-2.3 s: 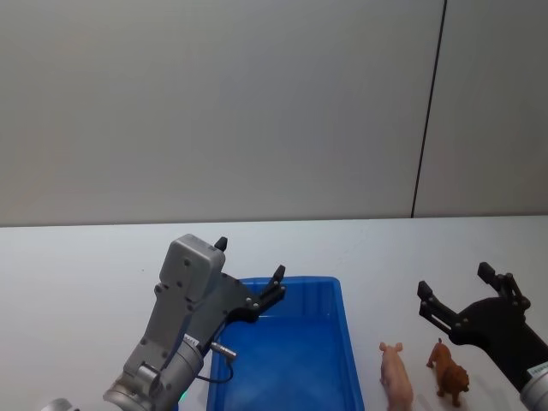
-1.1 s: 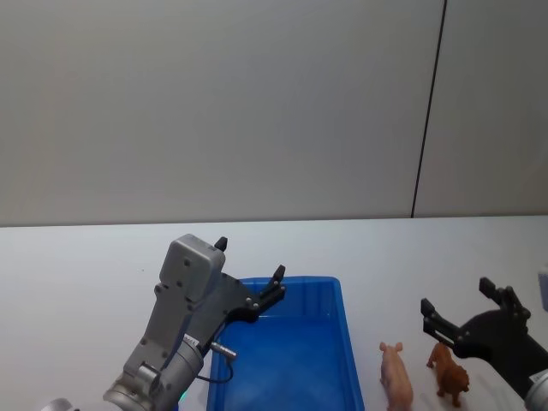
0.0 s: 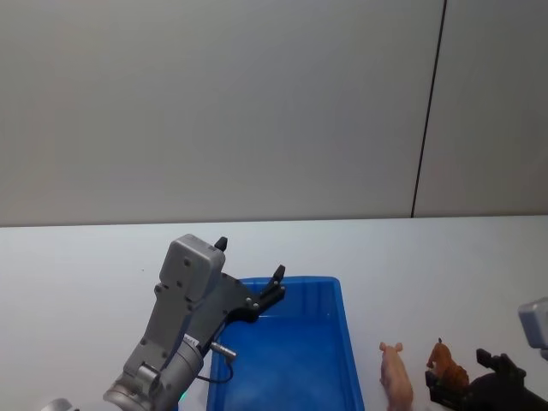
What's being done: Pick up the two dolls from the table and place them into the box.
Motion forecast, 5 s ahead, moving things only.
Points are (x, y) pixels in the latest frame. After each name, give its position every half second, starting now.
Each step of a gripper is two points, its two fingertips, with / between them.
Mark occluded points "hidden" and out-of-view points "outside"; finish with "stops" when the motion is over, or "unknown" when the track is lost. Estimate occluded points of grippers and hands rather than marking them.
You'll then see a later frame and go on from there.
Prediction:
brown toy lion: (449, 373) (446, 358) (444, 342) (418, 337) (357, 348) (295, 359) (259, 387) (252, 392) stops
robot's right gripper: (429, 378)/(477, 357) (432, 382)/(463, 369) (436, 369)/(458, 360) (420, 321)/(442, 309) (363, 298)/(383, 284) (297, 322)/(321, 300) (292, 335)/(330, 299) (340, 344)/(381, 309) (368, 370)/(411, 339) (378, 392)/(420, 364) (383, 388)/(408, 372)

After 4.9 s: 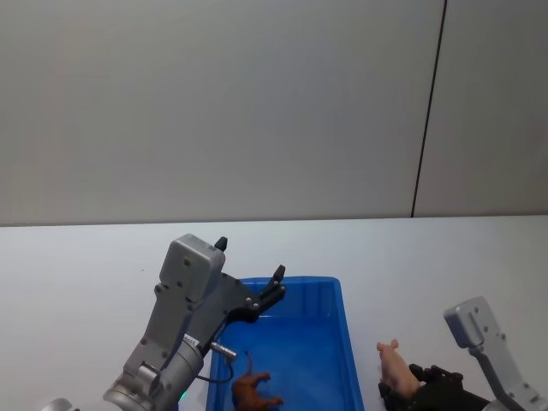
pink toy pig: (397, 373) (398, 361) (391, 317) (340, 302) (284, 347) stops
robot's left gripper: (222, 239)/(278, 266) (222, 239)/(278, 266) (222, 238)/(278, 266) (222, 239)/(278, 266) (222, 239)/(278, 266) (222, 239)/(278, 266) (220, 240)/(275, 267) (172, 267)/(230, 291) (132, 318)/(192, 337) (131, 354)/(189, 371) (133, 375)/(189, 390)
robot's right gripper: (382, 390)/(411, 372) (389, 372)/(405, 363) (380, 327)/(397, 316) (330, 307)/(348, 294) (290, 320)/(325, 293) (316, 325)/(357, 291) (350, 329)/(392, 295) (360, 330)/(402, 296) stops

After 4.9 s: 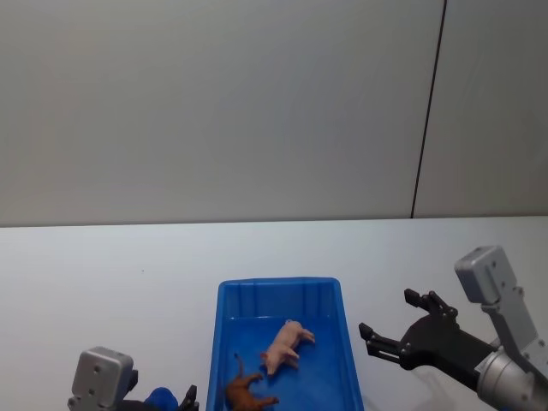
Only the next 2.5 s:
round blue toy: (159, 407) (159, 407) (156, 404) (165, 361) (202, 306) (234, 342)
robot's left gripper: (133, 372)/(189, 387) (135, 388)/(184, 400) (141, 393)/(171, 401) (151, 350)/(176, 359) (193, 288)/(212, 296) (240, 248)/(279, 271)

